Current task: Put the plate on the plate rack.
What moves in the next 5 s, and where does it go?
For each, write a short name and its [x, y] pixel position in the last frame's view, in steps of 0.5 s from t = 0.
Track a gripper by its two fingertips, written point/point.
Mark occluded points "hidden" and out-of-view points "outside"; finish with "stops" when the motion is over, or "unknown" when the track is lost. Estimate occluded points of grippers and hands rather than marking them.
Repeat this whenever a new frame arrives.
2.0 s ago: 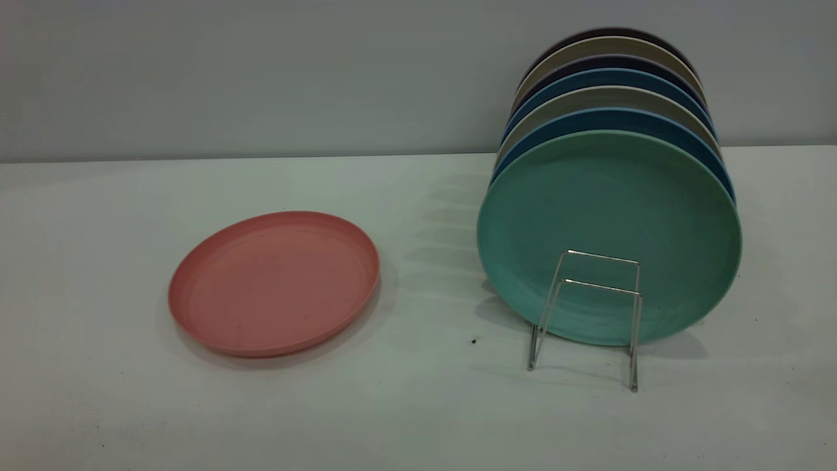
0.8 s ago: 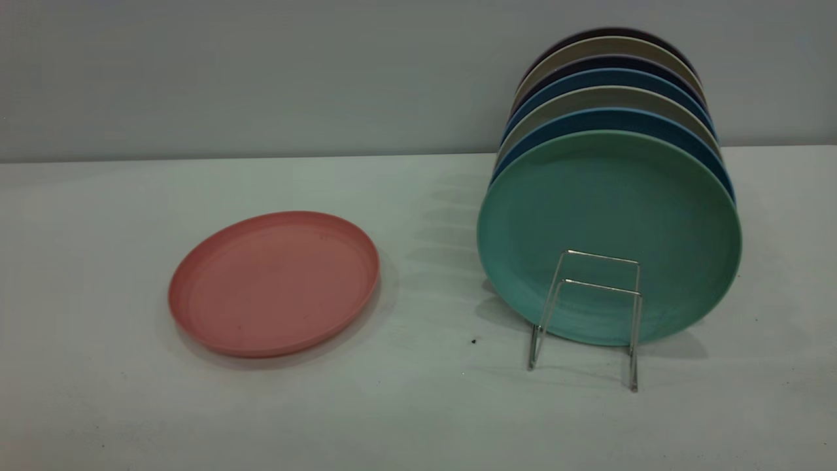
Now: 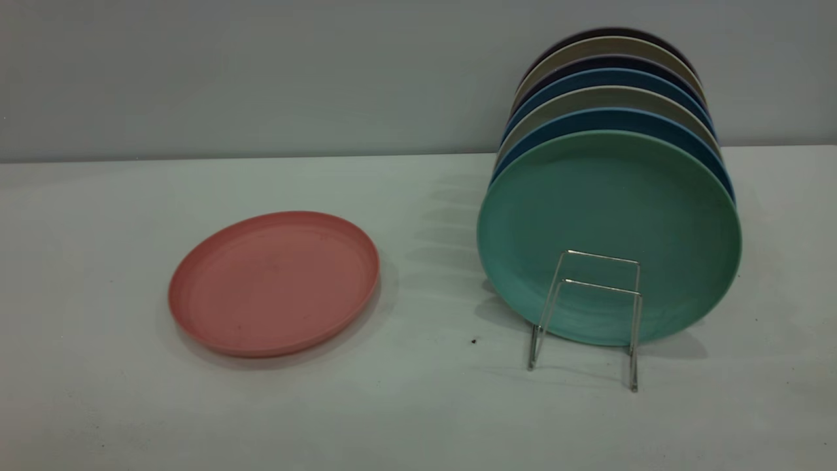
robot's left gripper: outside outside outside outside [20, 215]/[72, 211] [113, 256]/[155, 251] [145, 273]/[183, 267] [166, 278]/[200, 271] [168, 271]/[197, 265] [171, 284]/[199, 279] [180, 288]/[198, 285]
robot's right gripper: outside outside outside outside [782, 133]/[811, 127] [713, 83]/[740, 79] [646, 115]/[670, 112] [642, 112]/[665, 109] stops

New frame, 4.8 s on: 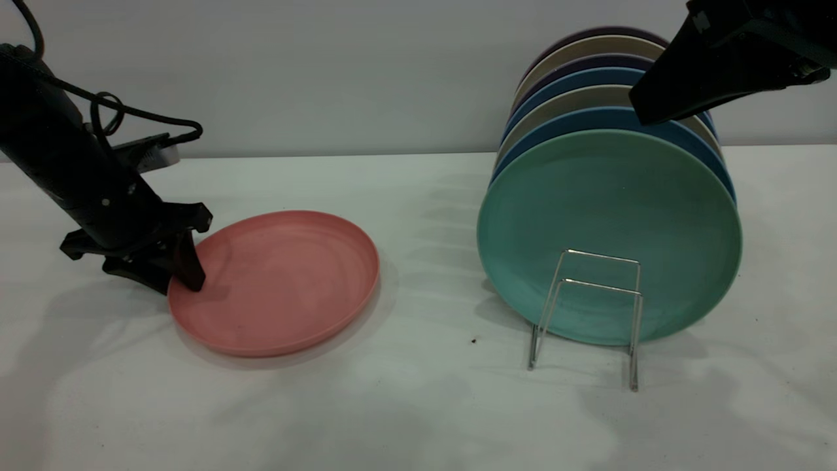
pink plate: [275, 283] [270, 288] [255, 254] [275, 280] [294, 306] [315, 323] [341, 301] [379, 278] [404, 273] [414, 276] [439, 271]
robot's left gripper: [175, 290]/[201, 285] [189, 284]/[192, 283] [180, 210]/[181, 210] [213, 186]/[214, 186] [259, 196]/[260, 197] [306, 213]/[306, 214] [324, 176]/[324, 177] [353, 158]/[353, 159] [372, 153]/[373, 154] [371, 157]/[372, 158] [329, 189]/[328, 203]
robot's right gripper: [642, 109]/[665, 106] [642, 109]/[665, 106] [639, 105]/[662, 102] [606, 39]/[627, 37] [536, 84]/[552, 84] [510, 142]/[527, 135] [468, 203]/[494, 184] [460, 225]/[486, 207] [463, 232]/[483, 217] [472, 221]/[478, 217] [474, 232]/[478, 228]

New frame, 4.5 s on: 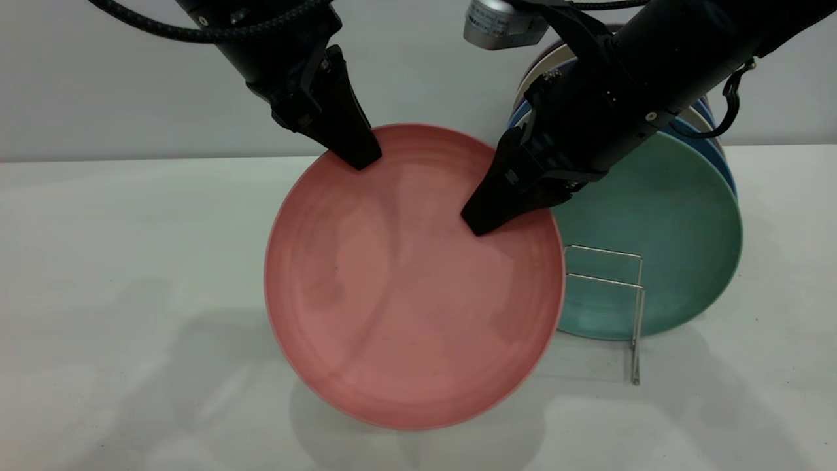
pink plate: [415, 276] [440, 270] [466, 265] [492, 259] [532, 233] [573, 207] [614, 180] [632, 150] [644, 142] [635, 142] [625, 142]
robot's left gripper: [371, 157]/[372, 158] [325, 190]/[325, 205] [254, 201]/[265, 231] [177, 187]/[197, 215] [172, 179]/[199, 204] [174, 176]/[210, 196] [121, 195]/[161, 214] [136, 196]/[170, 200] stops
robot's right gripper: [472, 221]/[478, 217] [474, 232]/[479, 229] [489, 200]/[493, 196] [535, 173]/[539, 169] [593, 172]/[596, 166] [635, 123]/[638, 116] [642, 103]/[645, 95] [659, 75]/[662, 67] [661, 66]/[664, 57] [637, 66]/[638, 55] [637, 65]/[639, 54]

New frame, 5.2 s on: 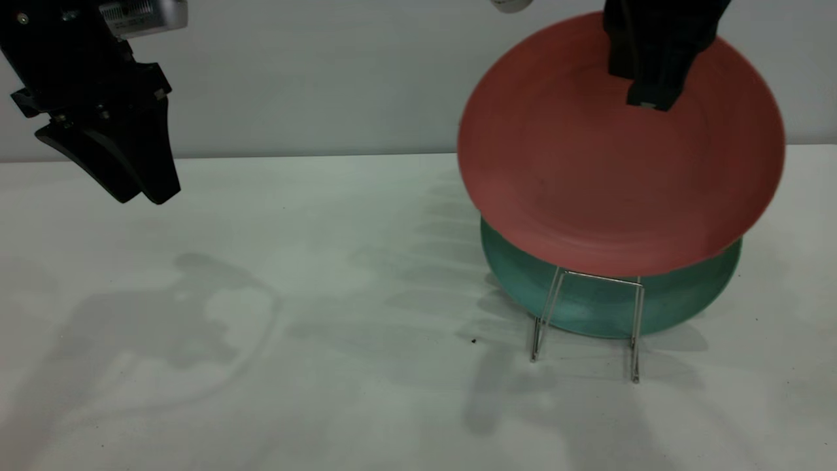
pink plate: [621, 143] [611, 179] [600, 215] [602, 217] [611, 262] stops
robot's left gripper: [134, 193]/[167, 194] [133, 193]/[166, 195] [133, 193]/[166, 195] [133, 193]/[166, 195] [132, 194]/[165, 196] [133, 194]/[166, 196] [129, 168]/[162, 170] outside outside outside outside
robot's right gripper: [628, 65]/[630, 54] [610, 102]/[612, 91] [599, 143]/[600, 133] [598, 149]/[599, 138] [607, 171]/[612, 138] [624, 184]/[631, 148] [648, 99]/[662, 61] outside outside outside outside

